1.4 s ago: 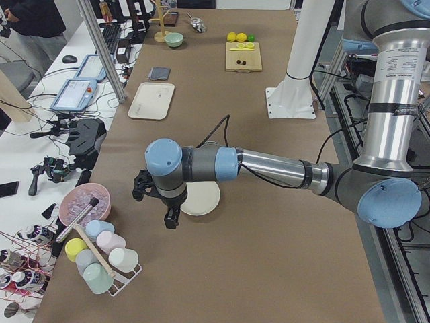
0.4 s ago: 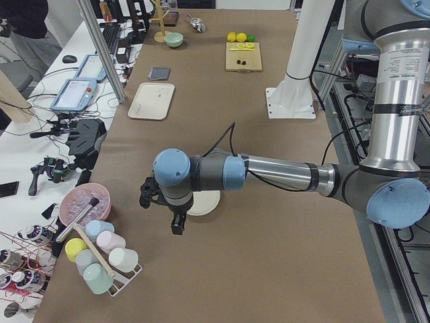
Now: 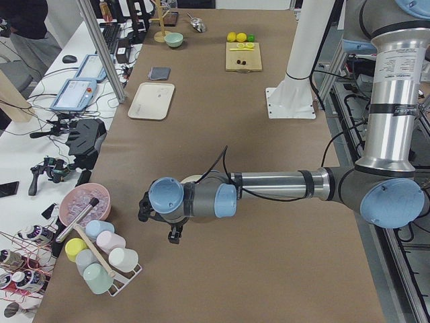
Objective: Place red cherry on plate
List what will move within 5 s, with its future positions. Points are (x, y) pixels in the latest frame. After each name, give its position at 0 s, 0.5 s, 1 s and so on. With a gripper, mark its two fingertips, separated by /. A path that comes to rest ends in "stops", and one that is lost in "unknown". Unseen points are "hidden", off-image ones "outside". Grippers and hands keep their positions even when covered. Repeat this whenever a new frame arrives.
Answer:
cream round plate: (199, 195) (199, 195) (199, 195) (199, 195) (198, 194) (198, 194) (201, 193) (205, 193) (209, 192) (205, 163) (201, 133)
robot's left gripper: (178, 236)/(184, 211) (173, 228)/(180, 206) (178, 217)/(185, 197) (185, 218)/(192, 199) (190, 221)/(197, 202) (194, 225)/(201, 207) (195, 225)/(202, 210) (198, 220)/(201, 213) (201, 214)/(202, 212) (198, 197)/(199, 196) (189, 164)/(189, 163)

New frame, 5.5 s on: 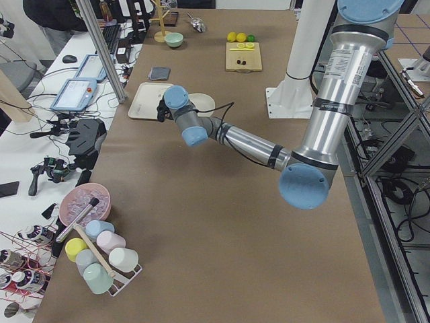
cream round plate: (198, 106) (203, 101) (210, 98) (215, 98) stops
robot's left gripper: (189, 128)/(189, 127) (199, 111)/(199, 111) (210, 111)/(210, 110) (215, 109)/(215, 108) (212, 113)/(213, 111) (207, 116)/(209, 104) (192, 126)/(195, 109) (188, 148)/(192, 130) (177, 174)/(185, 154) (174, 179)/(182, 158) (173, 179)/(182, 158)
robot's right gripper: outside outside outside outside outside outside outside outside outside (222, 0)/outside (223, 18)/(225, 14)

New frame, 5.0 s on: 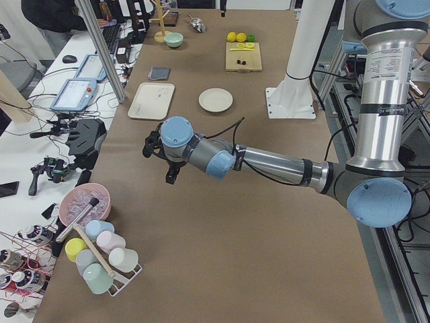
dark red cherry pair: (241, 62) (241, 62) (241, 62) (241, 62) (241, 62) (241, 61) (240, 59) (239, 54) (229, 30) (218, 37) (208, 59)
robot's left gripper: (173, 179)/(182, 158) (172, 178)/(181, 157) (172, 177)/(181, 157) (172, 177)/(181, 156) (172, 177)/(181, 156) (171, 177)/(180, 156) (169, 175)/(178, 154) (168, 173)/(177, 152) (168, 172)/(177, 152) (172, 178)/(180, 158) (169, 191)/(176, 170)
robot's right gripper: (224, 19)/(225, 14) (230, 34)/(230, 28) (235, 49)/(235, 41) (236, 60)/(236, 53) (237, 64)/(237, 57) (238, 65)/(238, 59) (238, 63)/(238, 62) (236, 56)/(236, 54) (225, 29)/(225, 28) (205, 20)/(205, 19) (192, 53)/(192, 50)

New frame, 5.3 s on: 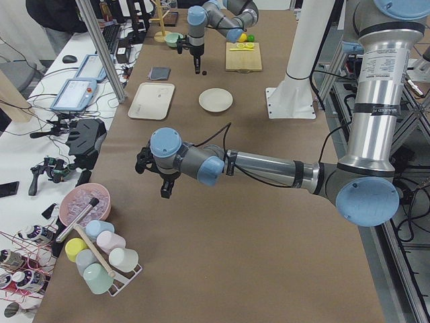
dark red cherry pair: (201, 73) (210, 83) (219, 93) (221, 98) (217, 98) stops
robot's left gripper: (169, 194)/(176, 172) (171, 196)/(177, 174) (175, 198)/(181, 176) (178, 201)/(184, 179) (179, 202)/(185, 180) (179, 202)/(185, 180) (182, 205)/(188, 183) (183, 206)/(189, 184) (183, 197)/(191, 175) (182, 204)/(190, 182) (178, 224)/(186, 201)
robot's right gripper: (199, 76)/(198, 74) (217, 94)/(217, 91) (221, 99)/(221, 97) (217, 100)/(217, 97) (214, 100)/(214, 94) (213, 92)/(213, 82) (207, 52)/(206, 44) (203, 27)/(201, 19) (206, 9)/(203, 1) (212, 2)/outside (212, 2)/outside

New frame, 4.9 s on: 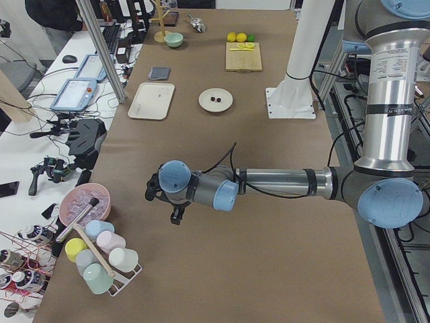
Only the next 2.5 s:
robot's left gripper: (179, 219)/(187, 196) (175, 235)/(182, 211) (184, 244)/(191, 219) (192, 251)/(199, 225) (196, 254)/(202, 228) (199, 259)/(206, 232)
robot's right gripper: (212, 2)/outside outside outside outside outside outside

